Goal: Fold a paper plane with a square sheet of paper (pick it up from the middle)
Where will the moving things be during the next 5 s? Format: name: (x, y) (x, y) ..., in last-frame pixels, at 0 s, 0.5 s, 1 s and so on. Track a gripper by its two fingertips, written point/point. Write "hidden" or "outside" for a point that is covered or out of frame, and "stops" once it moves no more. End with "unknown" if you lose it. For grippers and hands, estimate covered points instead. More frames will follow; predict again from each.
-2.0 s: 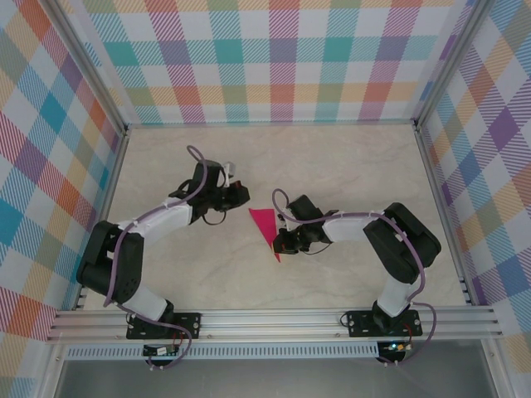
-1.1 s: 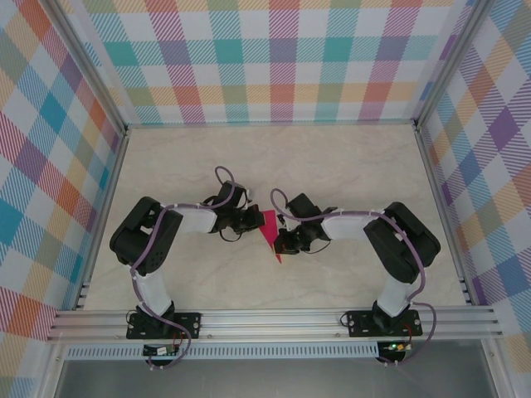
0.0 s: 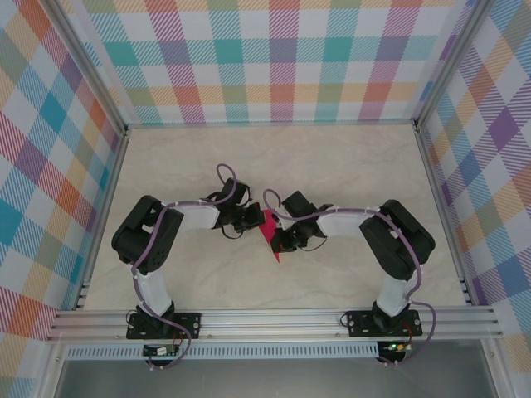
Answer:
red paper plane: (268, 227) (268, 227) (265, 226) (265, 226) (265, 226) (265, 226) (265, 226) (266, 225) (271, 222) (286, 214) (290, 227)
robot's left gripper: (262, 222)/(262, 222) (262, 222)/(262, 222) (256, 220)/(260, 218) (245, 210)/(272, 209) (251, 215)/(276, 217) (252, 220)/(271, 221) (256, 224)/(261, 224) (256, 222)/(261, 222) (258, 223)/(258, 223) (274, 205)/(274, 205) (283, 224)/(283, 224)
robot's right gripper: (272, 251)/(272, 251) (279, 266)/(279, 266) (278, 238)/(288, 236) (307, 216)/(336, 219) (323, 218)/(352, 224) (323, 223)/(353, 229) (325, 223)/(354, 230) (326, 223)/(355, 231) (325, 225)/(354, 233) (318, 222)/(346, 231) (304, 227)/(330, 235)

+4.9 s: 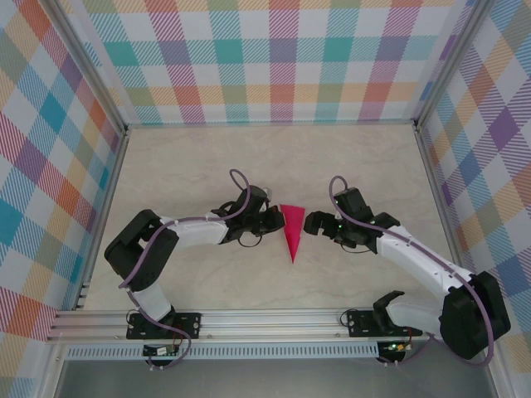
red paper plane: (292, 225) (283, 236) (281, 235) (281, 235) (280, 235) (280, 235) (280, 235) (281, 235) (285, 235) (294, 234) (298, 234)
robot's left gripper: (283, 221)/(283, 221) (270, 235)/(270, 235) (269, 232)/(269, 232) (267, 232)/(267, 232) (266, 233)/(266, 233) (269, 233)/(269, 233) (270, 230)/(270, 230) (270, 230)/(270, 230) (257, 233)/(269, 228) (218, 225)/(245, 214) (210, 229)/(238, 219)
robot's right gripper: (309, 226)/(335, 235) (284, 229)/(304, 235) (271, 230)/(289, 234) (273, 235)/(291, 239) (277, 242)/(293, 245) (273, 248)/(289, 250) (276, 248)/(288, 249) (280, 247)/(287, 248) (287, 246)/(289, 246) (301, 239)/(305, 239) (300, 243)/(305, 243)

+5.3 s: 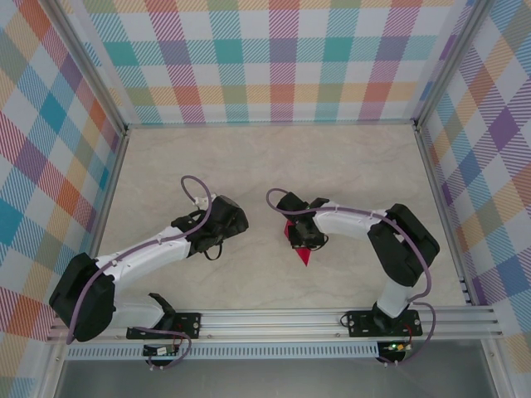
red paper plane: (298, 234) (299, 233) (277, 201) (277, 194) (278, 186) stops
robot's left gripper: (210, 230)/(238, 219) (210, 230)/(238, 220) (199, 231)/(228, 222) (190, 236)/(219, 226) (193, 237)/(222, 227) (193, 237)/(222, 227) (180, 210)/(211, 200) (146, 209)/(176, 197) (153, 208)/(183, 201) (169, 200)/(197, 199) (168, 197)/(196, 194)
robot's right gripper: (300, 244)/(304, 244) (300, 243)/(304, 243) (280, 211)/(281, 211) (275, 189)/(276, 189) (279, 194)/(282, 194) (275, 192)/(282, 192) (286, 153)/(317, 156) (364, 186)/(395, 194) (356, 195)/(385, 198) (352, 191)/(380, 191) (352, 191)/(380, 191)

